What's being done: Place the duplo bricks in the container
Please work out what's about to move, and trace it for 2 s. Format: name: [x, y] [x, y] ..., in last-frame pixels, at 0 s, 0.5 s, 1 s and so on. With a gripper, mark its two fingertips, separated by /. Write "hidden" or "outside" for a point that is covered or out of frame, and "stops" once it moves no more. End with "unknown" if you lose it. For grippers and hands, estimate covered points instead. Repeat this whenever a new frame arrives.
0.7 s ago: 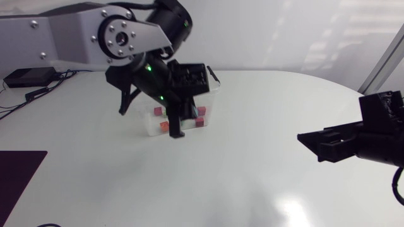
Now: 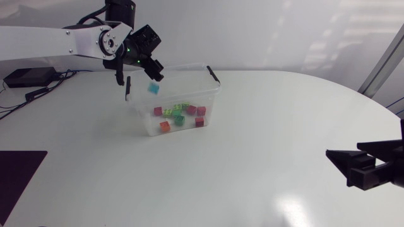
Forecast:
translucent blue brick: [153, 88] [158, 124] stops
robot's left gripper: [149, 57]/[161, 71] [102, 30]/[131, 49] [26, 41]/[72, 57] outside/[40, 80] [7, 104]/[57, 112]
robot's right gripper: [323, 154]/[357, 147] [341, 153]/[380, 146] [352, 142]/[395, 137] [358, 135]/outside [340, 137]/[383, 133]

